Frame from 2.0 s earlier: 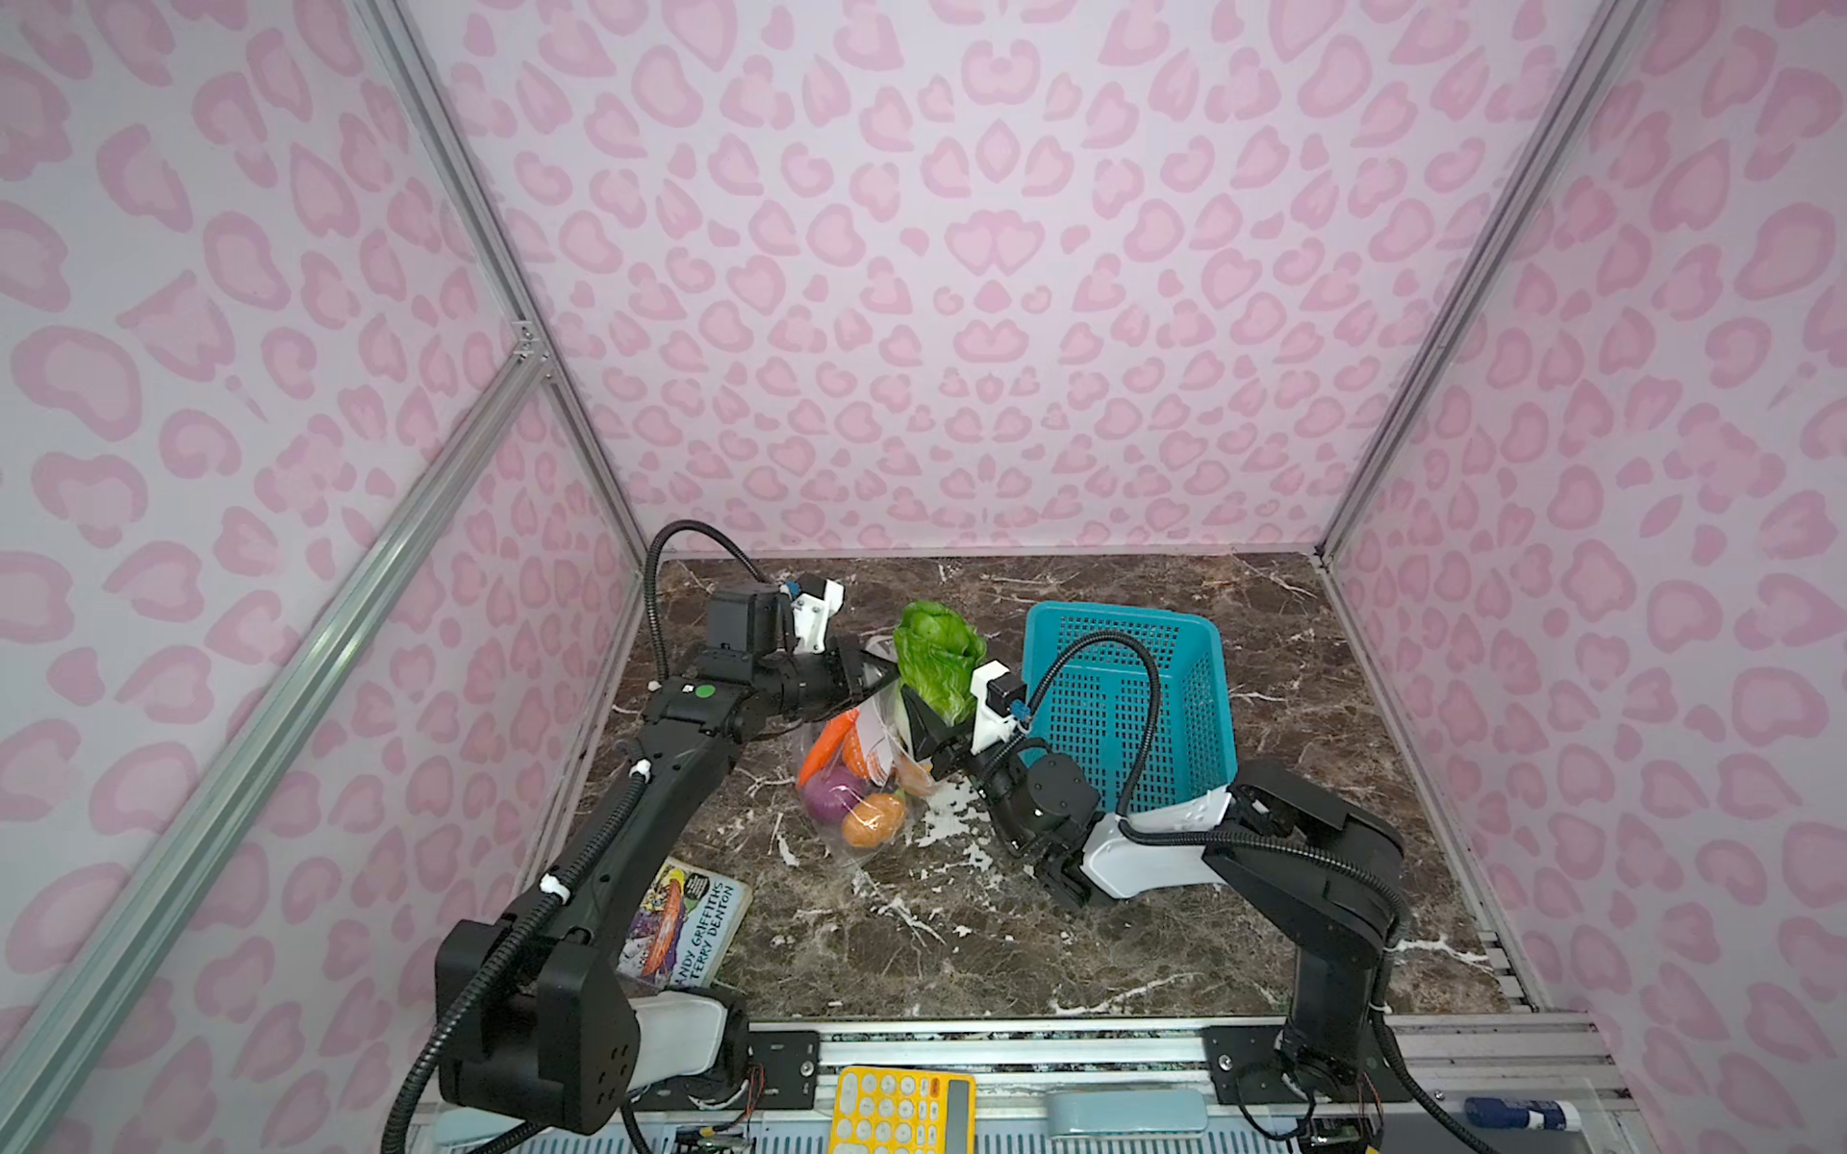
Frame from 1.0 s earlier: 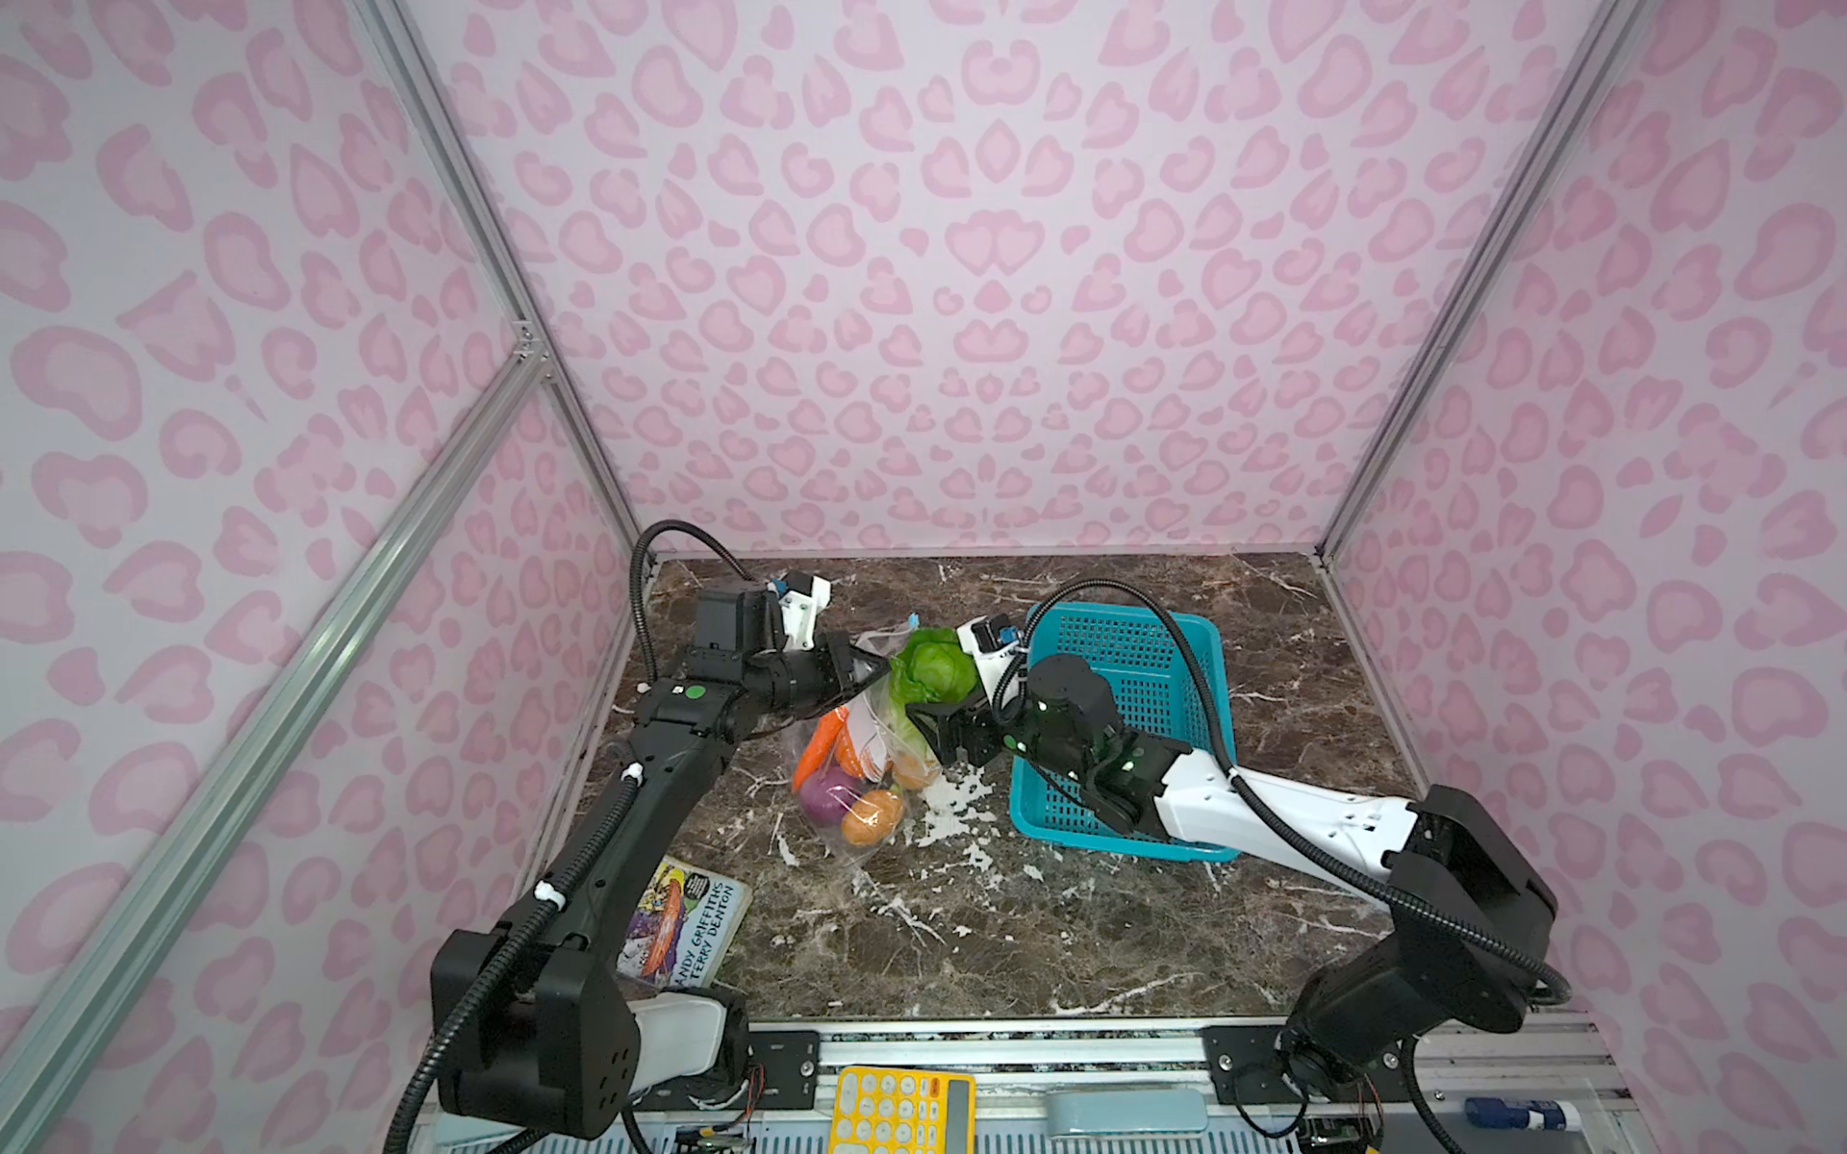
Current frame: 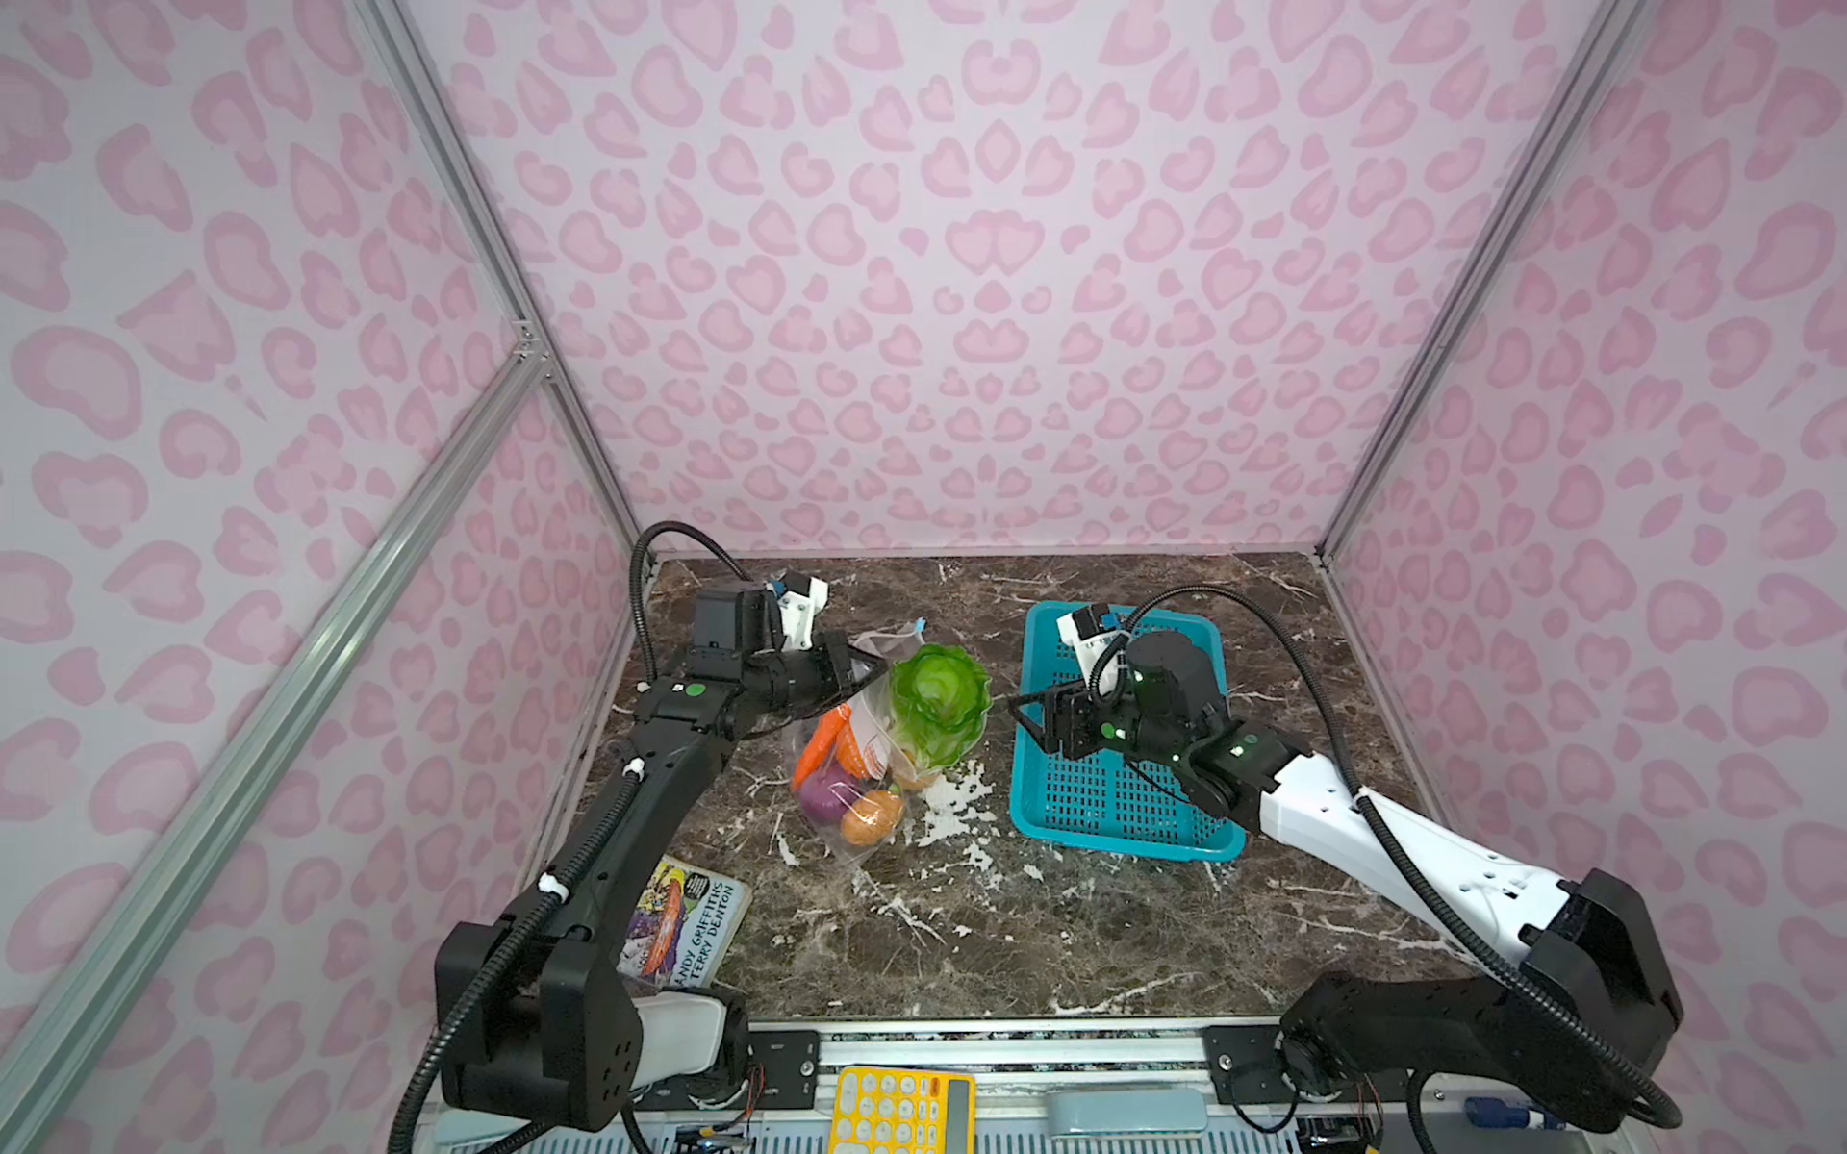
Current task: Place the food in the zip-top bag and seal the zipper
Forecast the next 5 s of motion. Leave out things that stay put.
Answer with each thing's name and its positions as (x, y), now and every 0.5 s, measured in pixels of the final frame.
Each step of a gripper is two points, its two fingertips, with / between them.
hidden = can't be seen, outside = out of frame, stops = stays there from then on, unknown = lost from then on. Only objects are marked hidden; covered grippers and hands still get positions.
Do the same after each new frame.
clear zip-top bag: (883, 741) (883, 741) (886, 741) (938, 698) (919, 679) (937, 710) (946, 721) (950, 736) stops
green and white cabbage: (935, 701) (929, 698) (944, 698) (935, 655) (911, 663) (933, 712) (951, 729) stops
orange carrot: (817, 750) (817, 750) (817, 750) (903, 739) hidden (877, 773) stops
purple onion: (831, 796) (831, 796) (828, 796) (926, 767) hidden (895, 796) (927, 810) stops
round golden onion: (869, 819) (869, 819) (869, 816) (955, 785) (912, 771) (931, 813) (970, 825) stops
small orange pumpkin: (854, 753) (854, 753) (851, 753) hidden hidden hidden (909, 782) stops
tan potato: (912, 770) (912, 770) (912, 767) (984, 739) (944, 741) (960, 782) hidden hidden hidden hidden hidden
robot's left gripper: (885, 665)/(886, 665) (885, 666)/(885, 666) (884, 665)/(885, 665) (887, 646)/(888, 646) (871, 631)/(872, 630) (925, 693)/(926, 693) (952, 684)/(953, 684) (875, 641)/(918, 618) (840, 630)/(881, 609) (866, 641)/(899, 643) (884, 645)/(900, 644)
robot's right gripper: (1009, 705)/(1044, 694) (970, 712)/(994, 707) (981, 707)/(983, 706) (985, 630)/(987, 629) (976, 611)/(978, 610) (991, 611)/(994, 610) (948, 622)/(950, 621) (948, 662)/(950, 661) stops

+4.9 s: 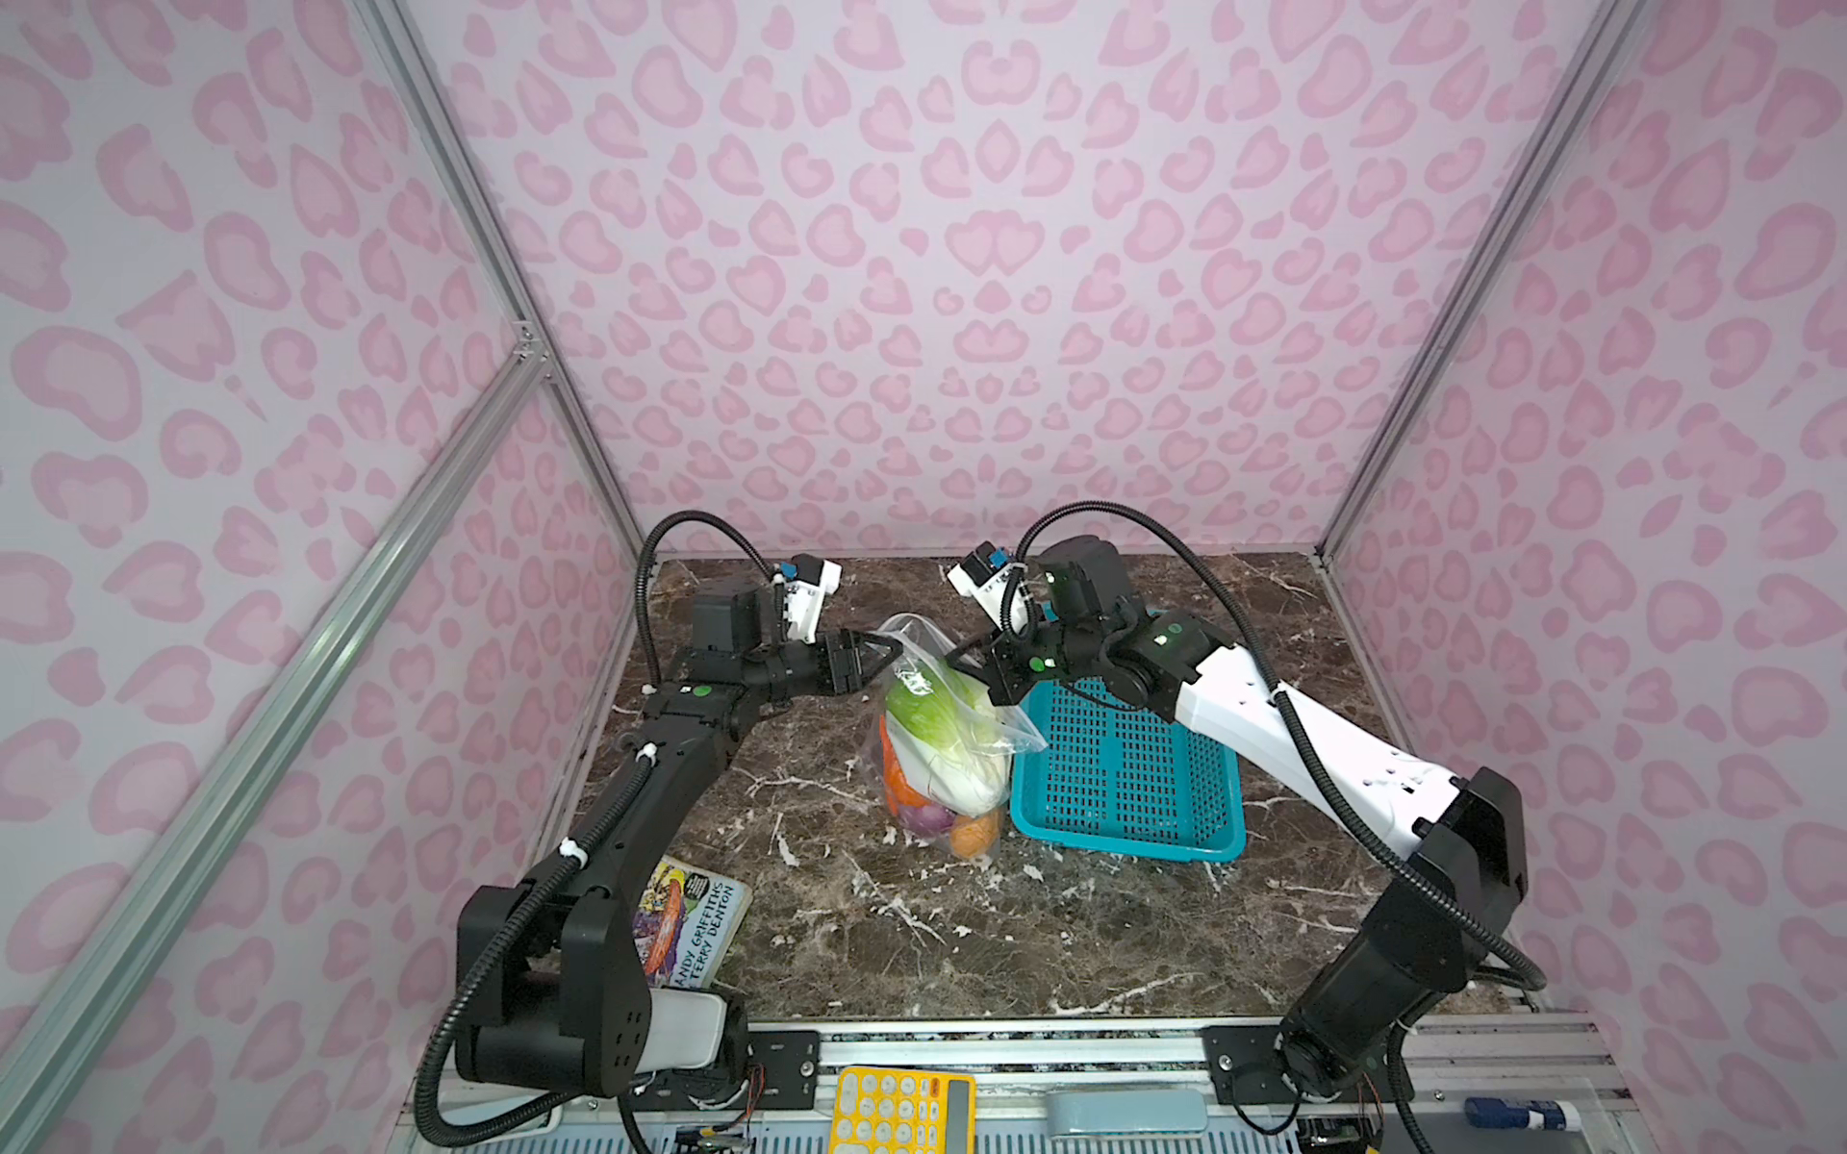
clear zip-top bag: (950, 736) (947, 734) (903, 710) (903, 724) (903, 730) (905, 730) (919, 715) (929, 713) (923, 715) (923, 715) (939, 713)
green and white cabbage: (944, 739) (941, 739) (908, 706) (903, 716) (906, 713) (908, 715) (921, 704) (929, 710) (921, 715) (923, 715) (946, 703)
orange carrot: (892, 770) (888, 769) (833, 755) (838, 783) (850, 790) (851, 788) (851, 766) (854, 747) (851, 750) (851, 750) (866, 733)
purple onion: (926, 814) (926, 816) hidden hidden (892, 802) (894, 802) (895, 795) (894, 785) stops
round golden onion: (973, 831) (970, 831) (926, 783) hidden hidden hidden (943, 785) stops
robot's left gripper: (880, 648)/(901, 647) (895, 638)/(898, 638) (878, 631)/(881, 632) (881, 642)/(883, 643) (883, 645)/(886, 647) (849, 627)/(880, 640) (869, 635)/(893, 648) (866, 632)/(891, 642) (874, 631)/(891, 639) (886, 627)/(886, 627) (890, 630)/(891, 631)
robot's right gripper: (946, 662)/(948, 661) (949, 662)/(950, 660) (939, 647)/(974, 595) (886, 668)/(908, 591) (892, 653)/(898, 619) (907, 657)/(908, 656) (908, 633)/(909, 632) (899, 640)/(900, 639) (896, 655)/(897, 654) (897, 658)/(898, 656) (913, 631)/(930, 596)

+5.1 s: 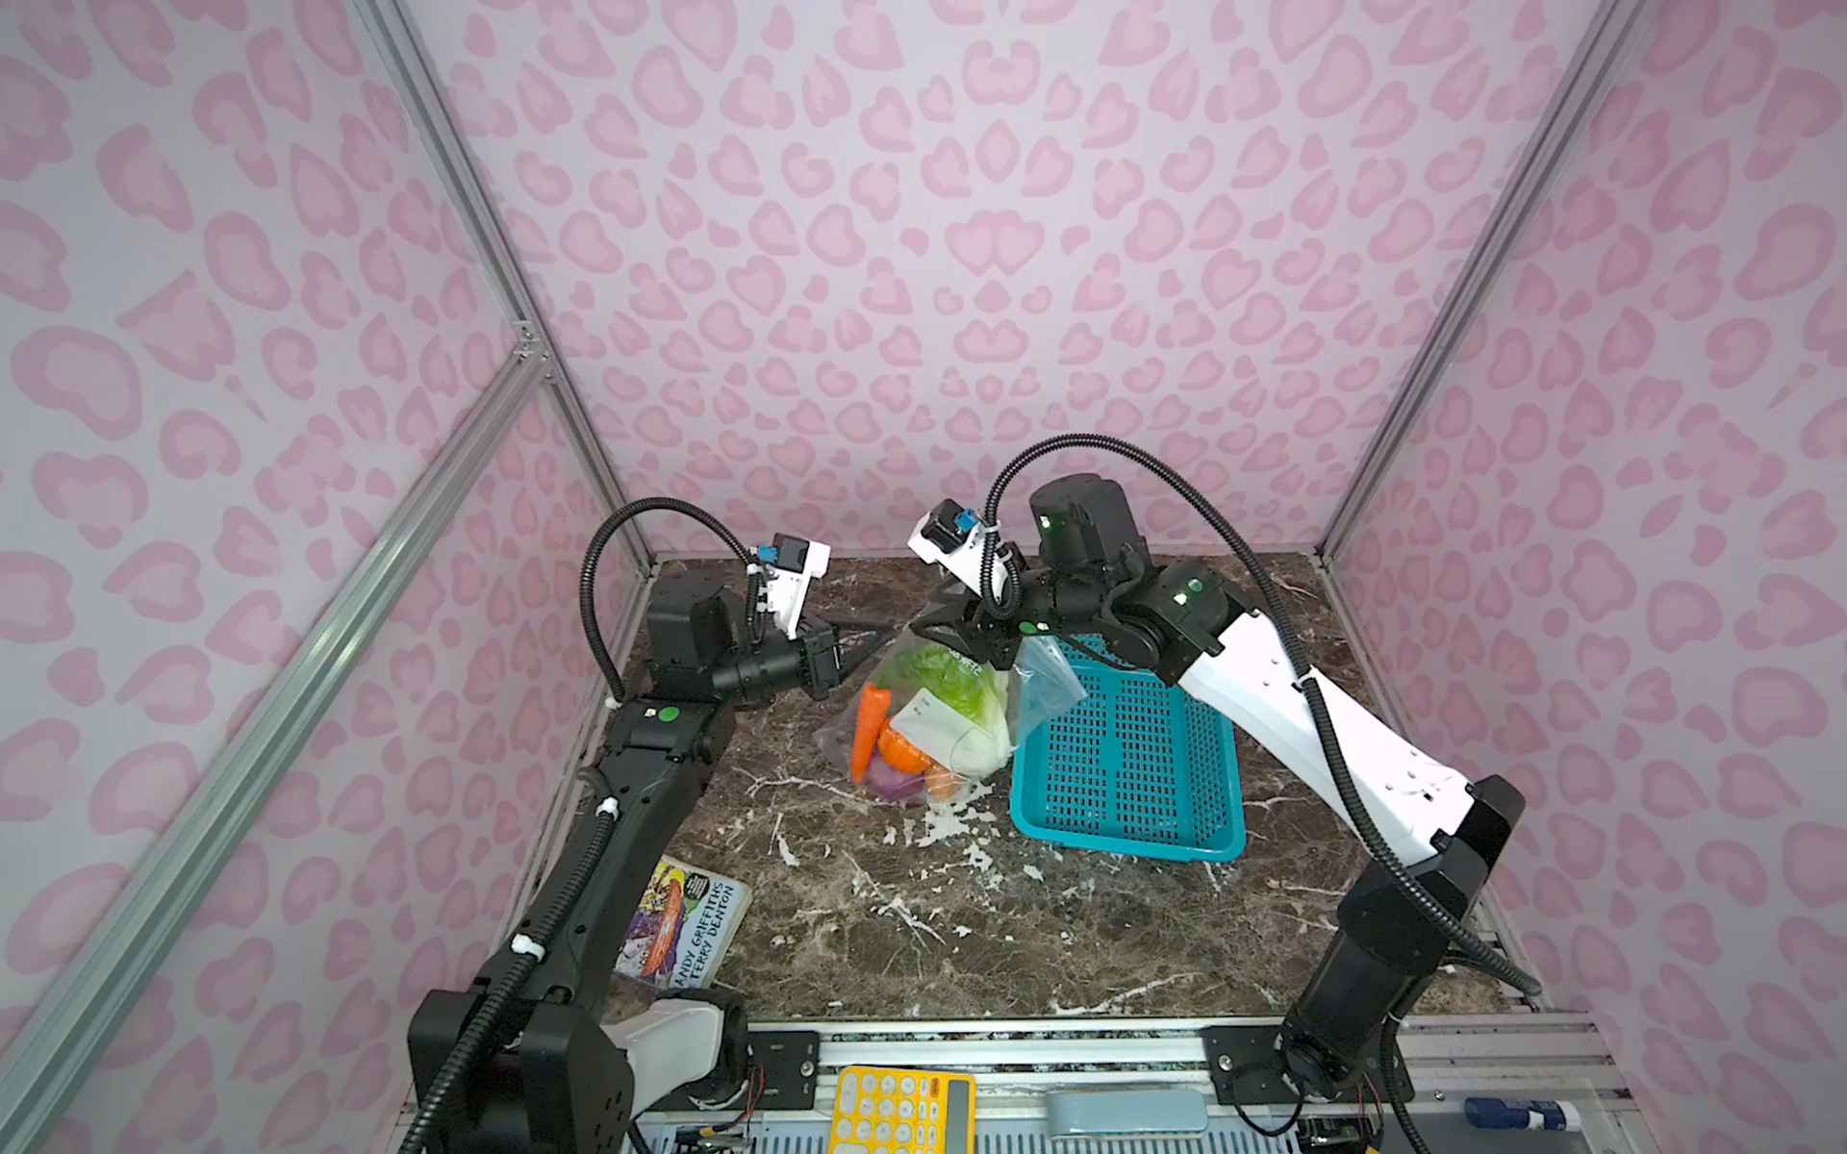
clear zip-top bag: (941, 713) (950, 672) (949, 673) (944, 685) (941, 715) (938, 721) (941, 718) (941, 718) (941, 718) (951, 721) (955, 730)
robot's left gripper: (893, 631)/(893, 632) (903, 638)/(906, 639) (891, 639)/(927, 647) (868, 619)/(914, 621) (894, 584)/(924, 596) (944, 617)/(965, 631) (968, 614)/(989, 629) (996, 623)/(1007, 631) (1000, 627)/(1000, 627) (988, 623)/(989, 623) (972, 659)/(973, 660)
robot's right gripper: (914, 626)/(929, 596) (993, 611)/(1029, 575) (995, 574)/(1023, 564) (968, 583)/(969, 583) (958, 661)/(959, 660) (999, 691)/(1000, 690) (1003, 669)/(1004, 668) (1004, 668)/(1005, 668) (1005, 669)/(1006, 668) (1021, 638)/(1044, 612) (970, 634)/(983, 601)

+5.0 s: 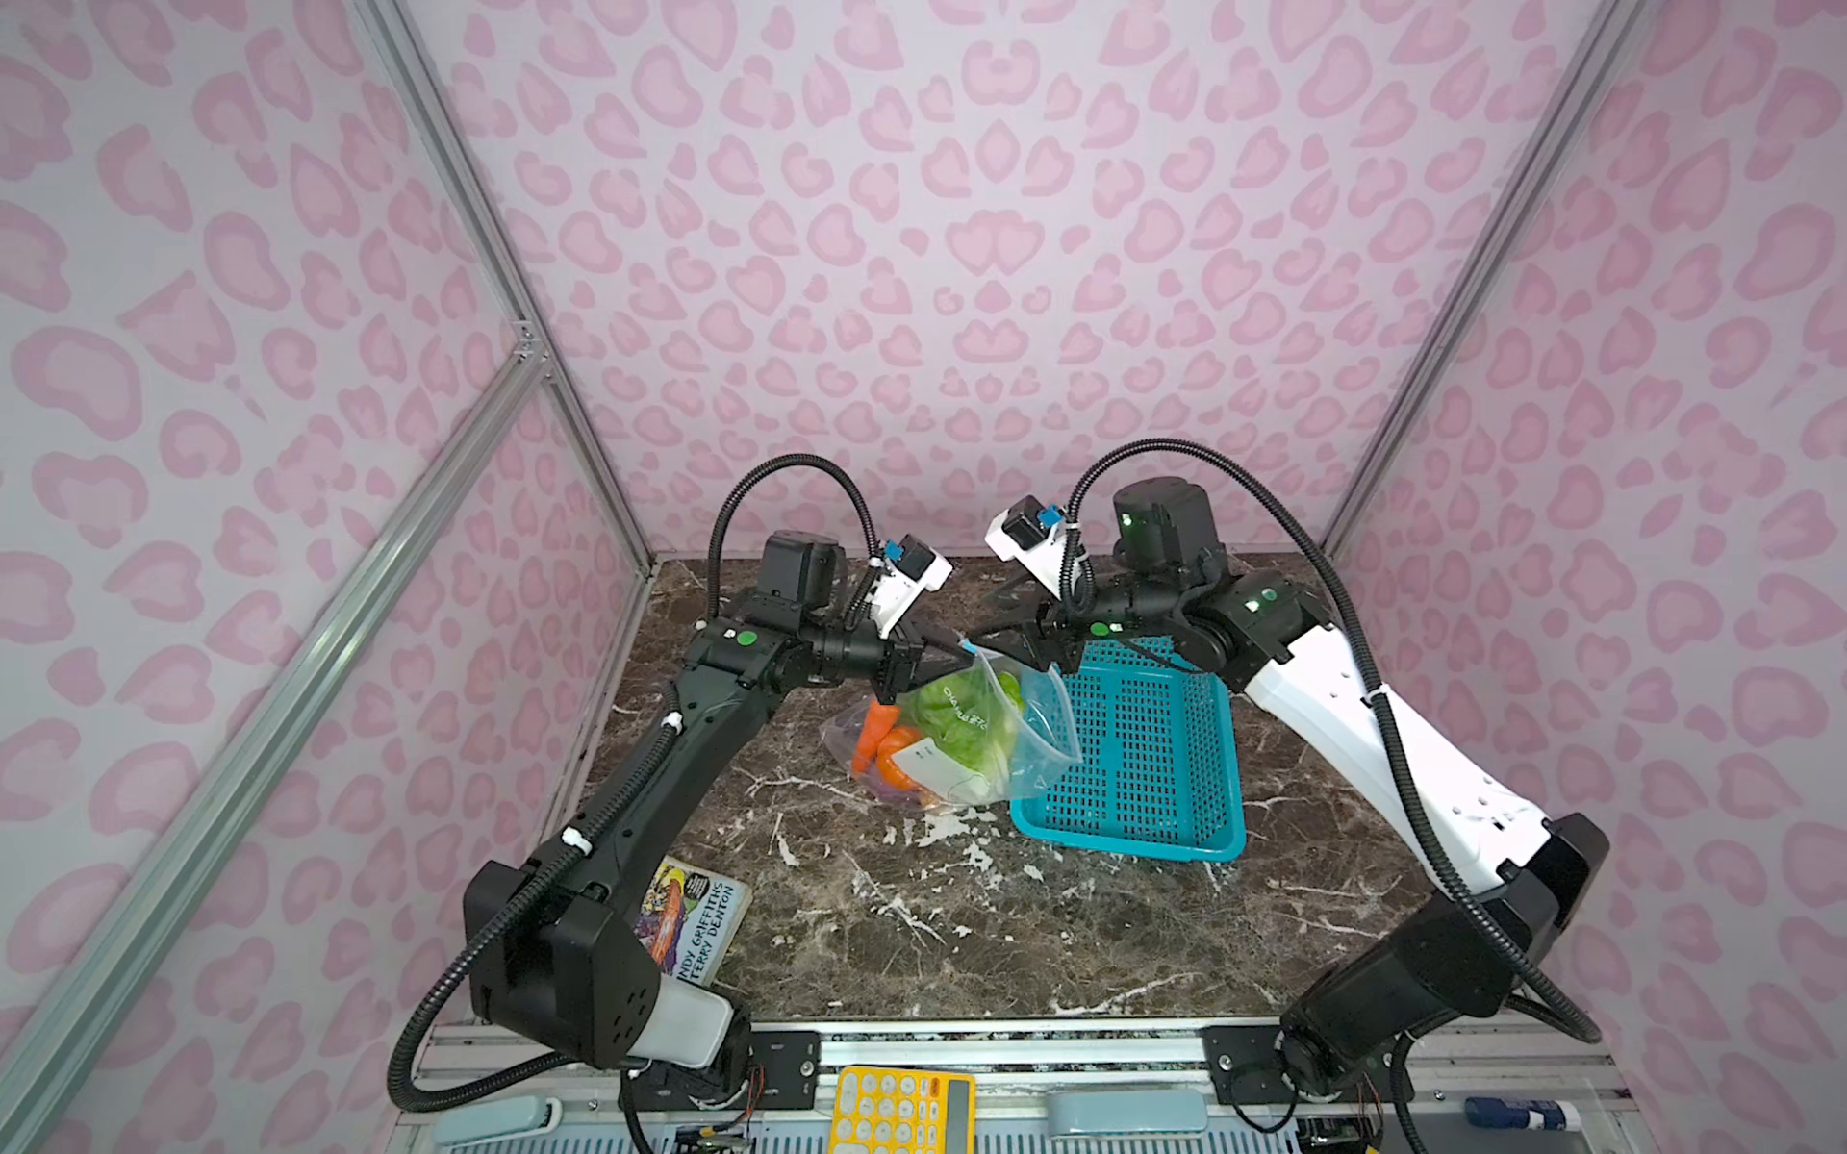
robot's left gripper: (972, 659)/(973, 660) (970, 663)/(971, 664) (966, 661)/(966, 661) (964, 659)/(964, 660) (963, 659)/(963, 659) (944, 656)/(944, 657) (929, 648)/(930, 648) (899, 629)/(900, 629) (888, 624)/(889, 625) stops
robot's right gripper: (970, 634)/(983, 601) (957, 645)/(964, 627) (958, 648)/(962, 637) (960, 648)/(962, 645) (956, 649)/(957, 646) (956, 660)/(957, 657) (968, 676)/(970, 673) (986, 702)/(988, 699) (1012, 728)/(1013, 725) (1038, 753)/(1039, 750) (1053, 763)/(1055, 761)

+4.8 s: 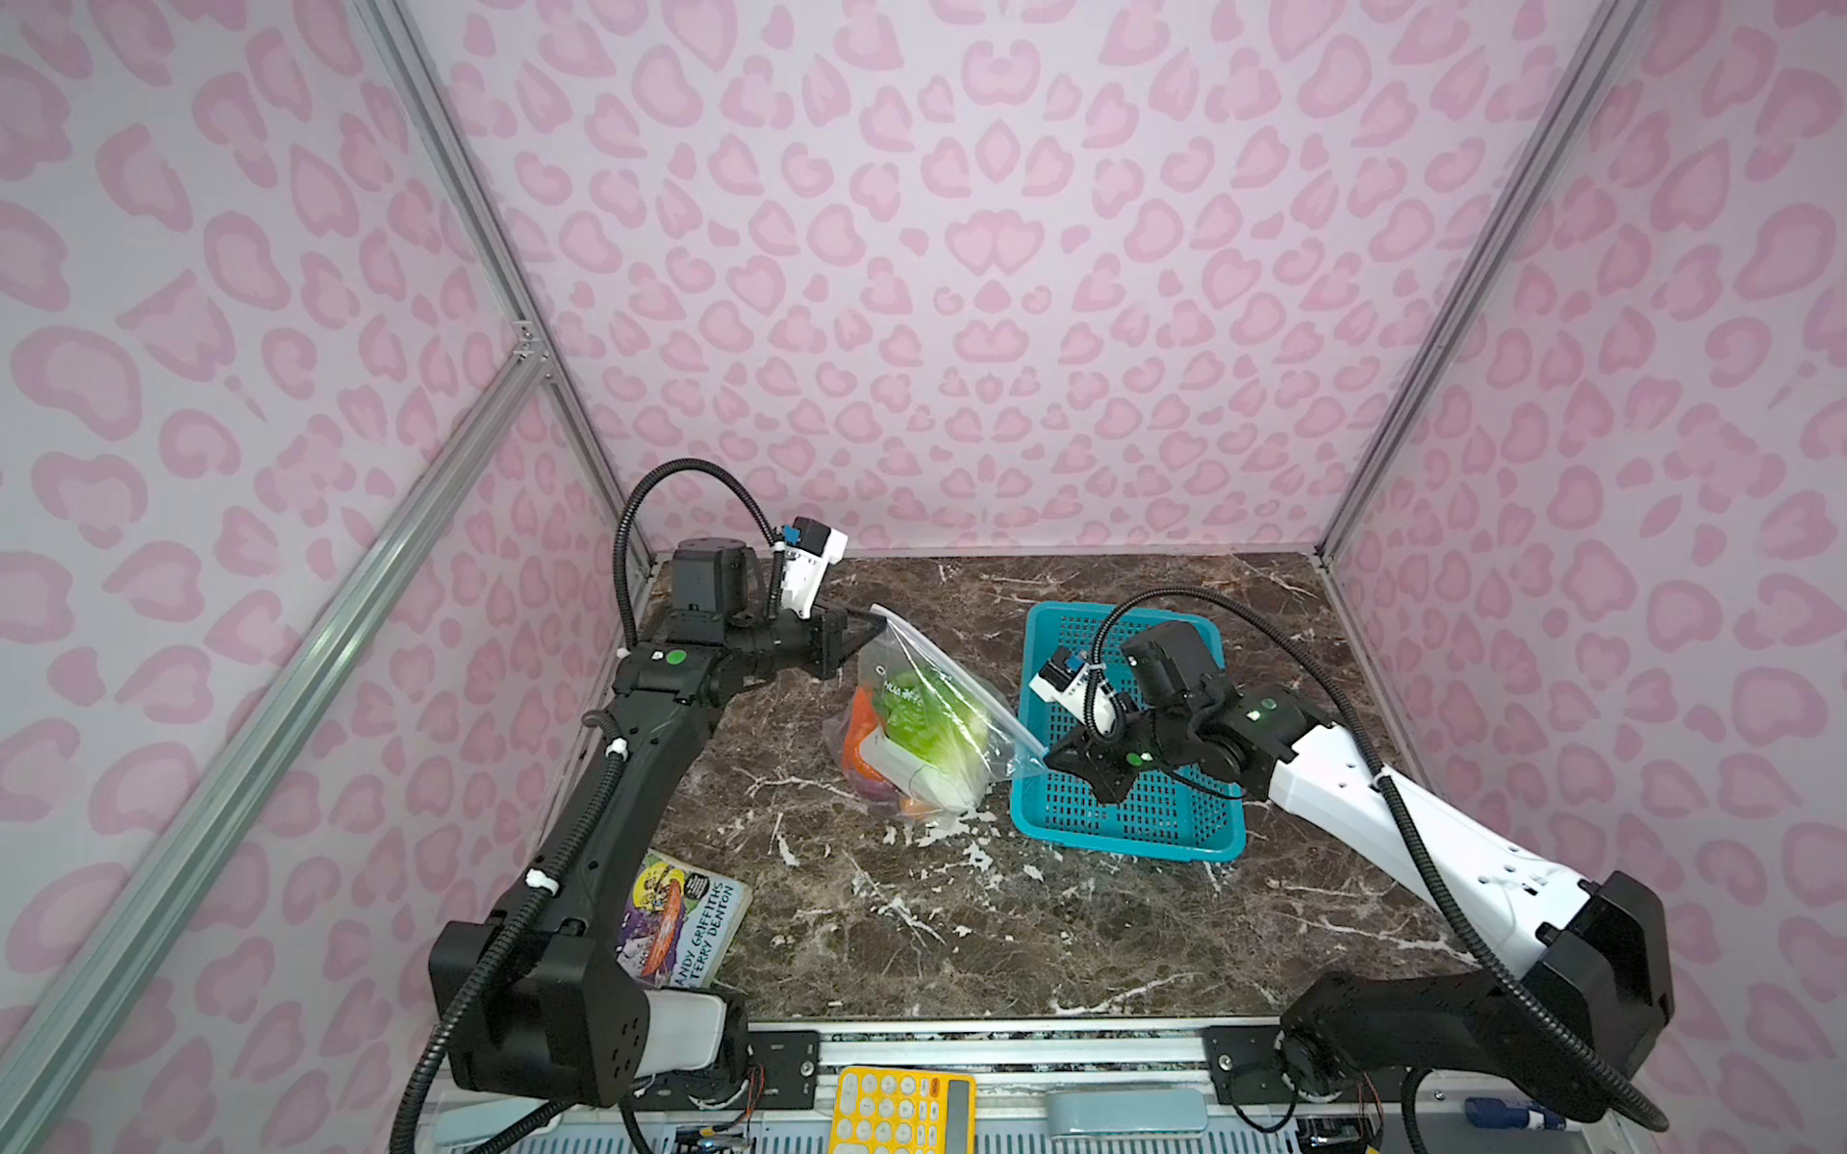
green and white cabbage: (935, 739) (935, 739) (935, 739) (938, 726) (938, 724) (938, 722) (942, 736) (943, 763) (945, 713) (944, 682) (946, 660)
orange carrot: (857, 733) (857, 733) (857, 733) (852, 738) (851, 739) (849, 739) (871, 767) (877, 797) (870, 771) (874, 751) (879, 731)
purple onion: (880, 779) (880, 779) (880, 779) (878, 784) (877, 785) (877, 785) hidden (918, 848) (918, 809) (920, 774) (925, 747)
round golden onion: (921, 799) (921, 799) (921, 799) (921, 797) (921, 796) (921, 796) (952, 811) (973, 847) (971, 812) (973, 774) (977, 749)
small orange pumpkin: (872, 756) (872, 756) (872, 756) (877, 753) (877, 753) (877, 753) (894, 776) (901, 813) (906, 765) (909, 729) (909, 701)
tan potato: hidden hidden hidden hidden hidden hidden hidden hidden (961, 759) (959, 736) (958, 714)
robot's left gripper: (882, 621)/(882, 621) (882, 621)/(882, 621) (882, 621)/(883, 622) (895, 617)/(896, 617) (902, 618)/(903, 618) (902, 617)/(903, 618) (895, 625)/(896, 625) (881, 665)/(882, 665) (770, 645)/(833, 633) (698, 655)/(760, 627) (689, 653)/(744, 622)
robot's right gripper: (1050, 762)/(1051, 759) (1056, 763)/(1058, 761) (1062, 764)/(1063, 761) (1040, 739)/(1062, 715) (1047, 760)/(1081, 741) (1007, 729)/(1045, 720) (985, 691)/(987, 690) (968, 731)/(970, 730) (966, 649)/(968, 649) (920, 615)/(953, 608) (1014, 622)/(1081, 596)

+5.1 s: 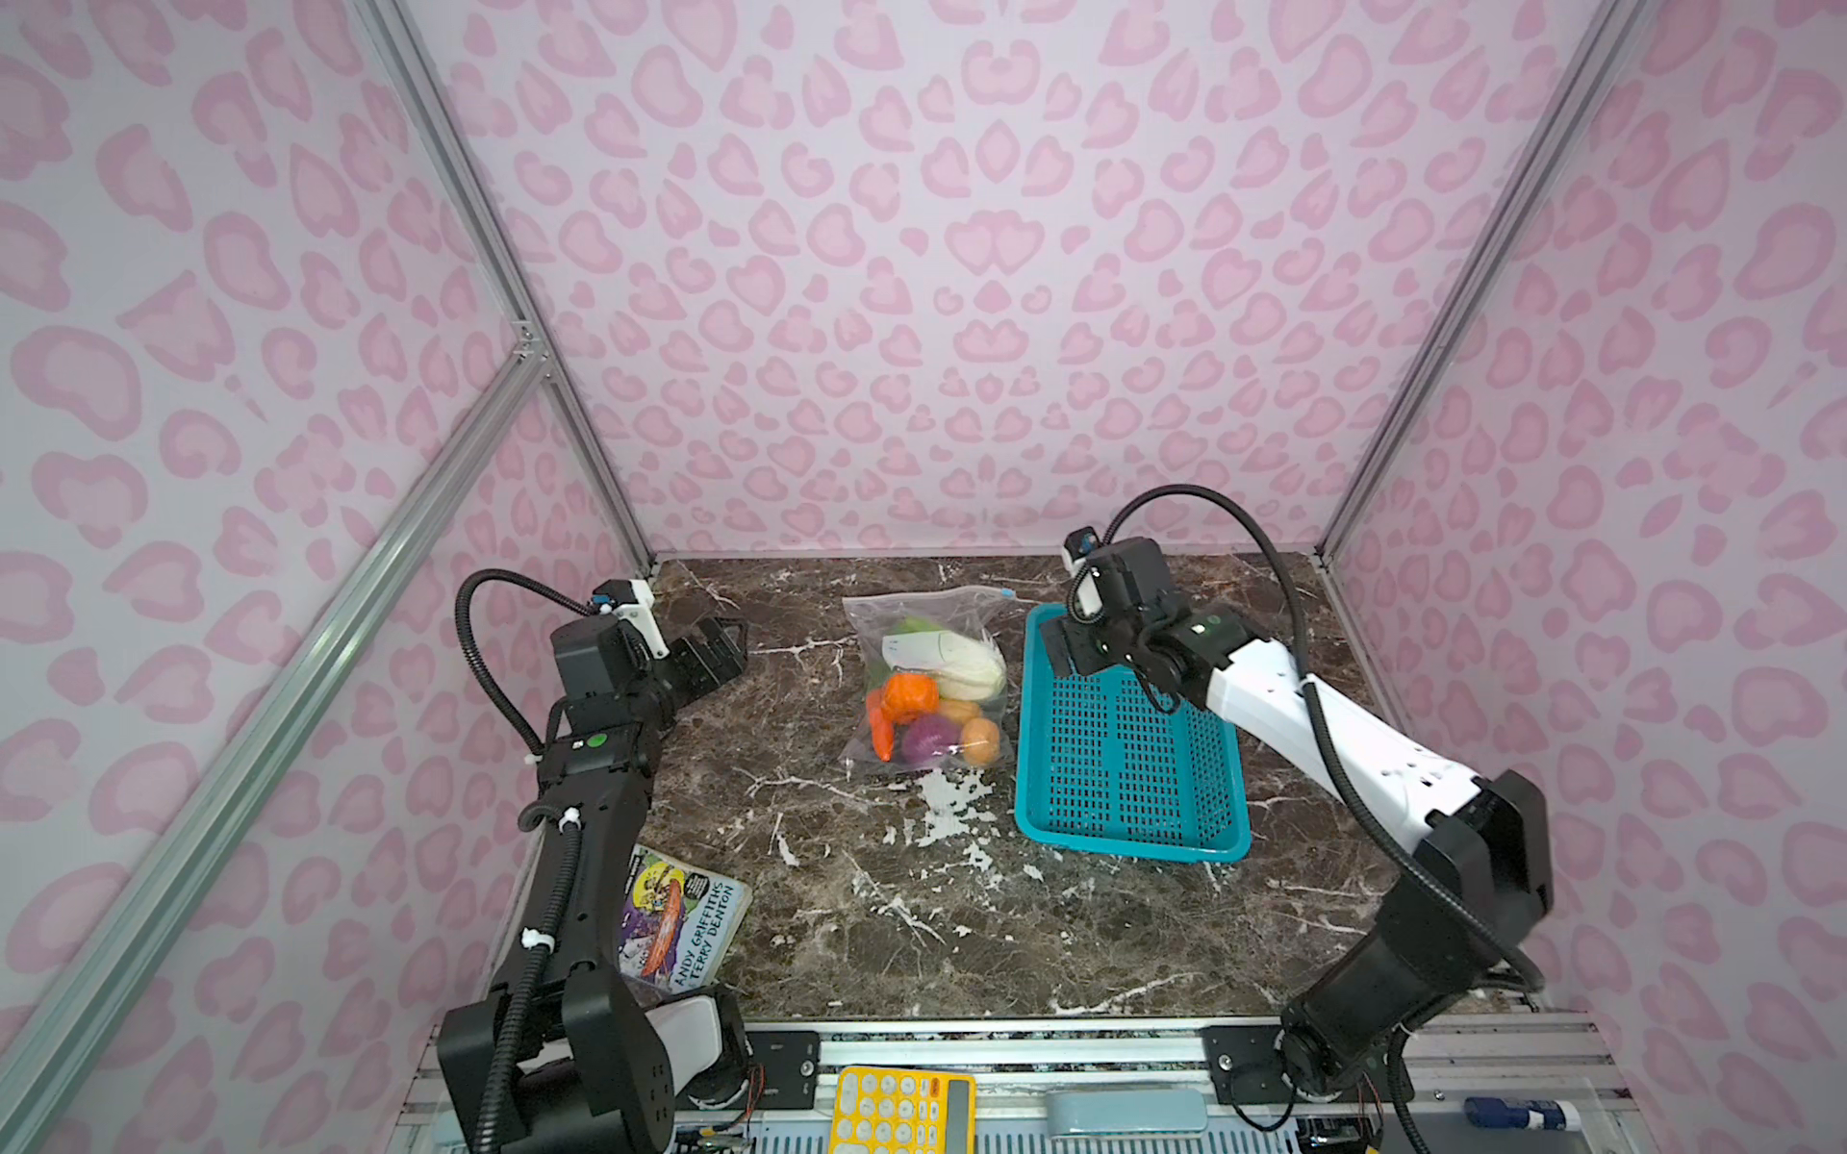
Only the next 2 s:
teal plastic basket: (1131, 730) (1131, 730) (1118, 727) (1094, 727) (1094, 727)
robot's left gripper: (689, 655)/(744, 623) (677, 679)/(739, 649) (684, 710)/(752, 690) (709, 720)/(779, 711) (707, 716)/(778, 706)
robot's right gripper: (1049, 636)/(1119, 609) (1269, 688)/(1349, 706) (1225, 712)/(1295, 724) (1202, 717)/(1271, 719) (1210, 699)/(1281, 702)

